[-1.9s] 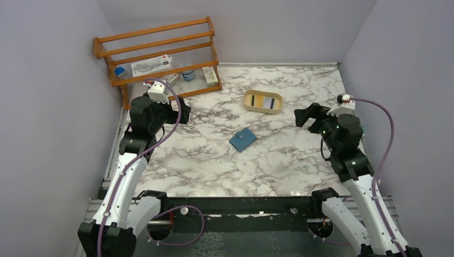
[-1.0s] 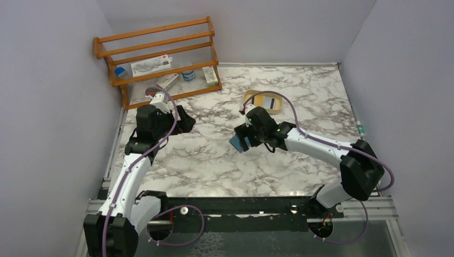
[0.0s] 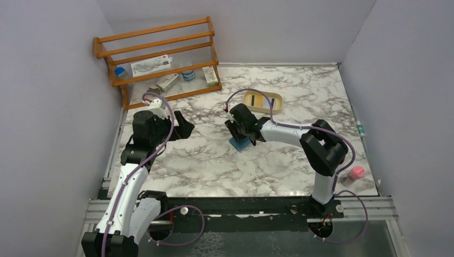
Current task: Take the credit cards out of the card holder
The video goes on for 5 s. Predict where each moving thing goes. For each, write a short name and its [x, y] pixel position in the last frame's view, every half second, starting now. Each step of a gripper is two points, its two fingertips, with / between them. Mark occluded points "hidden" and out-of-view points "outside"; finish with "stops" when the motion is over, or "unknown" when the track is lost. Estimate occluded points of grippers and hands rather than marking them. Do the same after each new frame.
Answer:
blue card holder: [243, 139] [243, 141] [245, 141] [245, 141] [245, 141] [245, 140] [239, 131] [234, 127] [233, 126] [234, 125] [238, 124]
robot's left gripper: [176, 127]/[194, 125] [176, 127]/[194, 126] [176, 127]/[194, 126] [176, 127]/[194, 126] [176, 128]/[194, 126] [176, 128]/[194, 126] [187, 136]/[202, 134] [218, 128]/[232, 133] [225, 123]/[240, 128] [231, 124]/[231, 124] [234, 122]/[235, 122]
robot's right gripper: [234, 135]/[240, 131] [235, 135]/[240, 131] [238, 136]/[243, 133] [240, 136]/[246, 133] [241, 137]/[245, 134] [243, 136]/[243, 136] [240, 122]/[240, 122] [237, 122]/[237, 122] [237, 121]/[237, 121] [240, 121]/[240, 121] [256, 119]/[264, 123]

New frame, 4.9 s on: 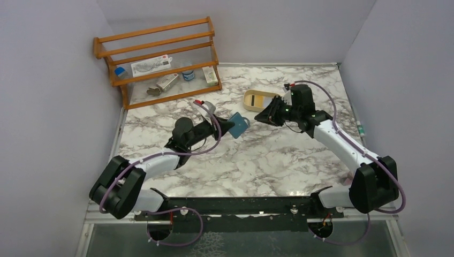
blue card holder: [238, 125] [241, 119] [257, 126] [251, 129] [246, 132] [244, 135] [247, 139] [262, 140] [258, 150] [256, 150] [252, 146]
robot's left gripper: [234, 122]/[234, 122] [238, 115]/[238, 115] [255, 119]/[255, 119] [247, 129]/[247, 129] [248, 127]/[248, 127] [246, 130]/[246, 130] [243, 133]/[244, 138] [235, 131]/[244, 142] [240, 144]/[248, 157] [246, 142]/[253, 157] [247, 141]/[254, 149]
robot's right gripper: [255, 118]/[258, 119] [258, 126]/[270, 123] [254, 122]/[264, 117] [256, 125]/[266, 121] [250, 134]/[259, 130] [254, 139]/[258, 138] [255, 138]/[255, 138] [262, 139]/[263, 139] [260, 143]/[260, 143] [257, 142]/[257, 142] [256, 142]/[256, 142]

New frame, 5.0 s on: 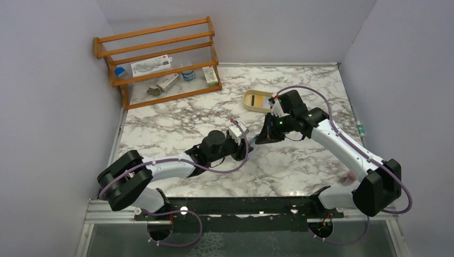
blue card holder: [252, 146] [254, 144] [256, 141] [255, 142] [255, 141] [257, 134] [256, 127] [256, 123] [257, 121] stops
robot's left gripper: [248, 142]/[253, 148] [254, 147]/[254, 147] [252, 133]/[252, 133] [248, 138]/[248, 138] [248, 133]/[245, 140] [237, 128]/[242, 139] [241, 131]/[245, 138] [245, 128]/[246, 136] [247, 140]/[247, 150] [249, 132]/[249, 139] [252, 132]/[252, 132]
robot's right gripper: [256, 143]/[256, 143] [249, 134]/[265, 134] [256, 138]/[270, 130] [254, 136]/[266, 124] [251, 138]/[251, 138] [255, 127]/[255, 127] [258, 120]/[258, 120] [258, 116]/[258, 116] [260, 113]/[260, 113] stops

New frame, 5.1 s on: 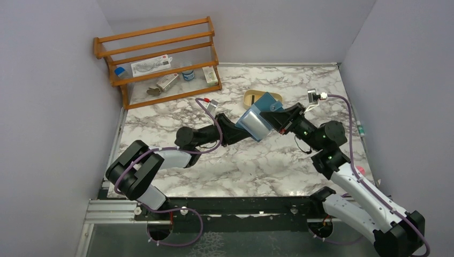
blue card holder: [259, 117] [253, 116] [245, 133] [241, 146] [239, 147] [239, 145] [237, 144] [236, 142] [232, 147] [237, 153] [240, 150]
robot's left gripper: [251, 132]/[251, 132] [247, 128]/[247, 128] [236, 140]/[236, 140] [232, 156]/[232, 156] [235, 154]/[235, 154] [232, 152]/[232, 152] [229, 152]/[229, 152] [228, 153]/[228, 153] [222, 159]/[222, 159] [225, 169]/[225, 169] [234, 162]/[234, 162]
robot's right gripper: [260, 113]/[261, 112] [264, 114]/[278, 109] [256, 129]/[270, 121] [238, 149]/[249, 138] [231, 156]/[244, 147] [229, 155]/[242, 146] [227, 155]/[239, 145] [227, 156]/[239, 144] [239, 151]/[250, 140] [238, 153]/[250, 143] [238, 162]/[245, 153]

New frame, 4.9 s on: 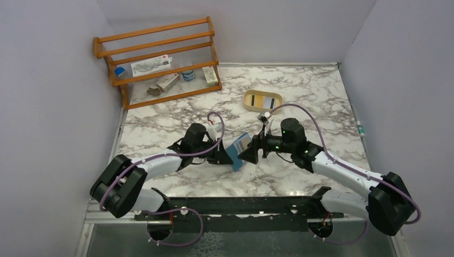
blue card holder: [240, 151] [243, 147] [241, 153] [240, 157] [239, 160] [238, 161] [242, 154] [242, 152] [240, 157] [240, 162] [240, 166]
robot's right gripper: [239, 157]/[247, 146] [237, 162]/[243, 153] [238, 159]/[244, 148] [239, 167]/[240, 156] [239, 167]/[239, 157] [237, 168]/[236, 159] [245, 168]/[241, 158] [243, 167]/[240, 158] [236, 174]/[233, 166] [236, 179]/[233, 171] [237, 182]/[235, 176]

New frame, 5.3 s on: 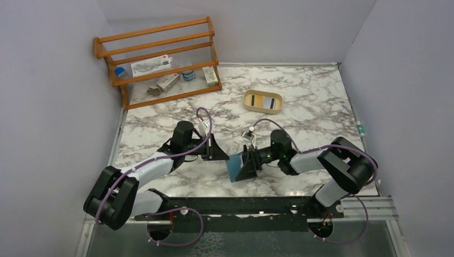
blue card holder: [240, 166] [238, 167] [235, 166] [232, 163] stops
silver credit card: hidden [244, 165] [241, 166] [239, 158] [253, 105] [263, 102] [270, 100] [270, 104] stops
robot's left gripper: [229, 157]/[229, 157] [227, 157]/[227, 157] [223, 156]/[223, 156] [222, 150]/[222, 150] stops
robot's right gripper: [236, 181]/[234, 175] [237, 180]/[234, 174] [241, 178]/[238, 173] [238, 168]/[238, 168] [255, 102]/[255, 102] [267, 99]/[267, 99] [269, 100]/[269, 100] [270, 105]/[270, 105] [268, 106]/[268, 106] [268, 107]/[269, 107] [268, 106]/[275, 109]

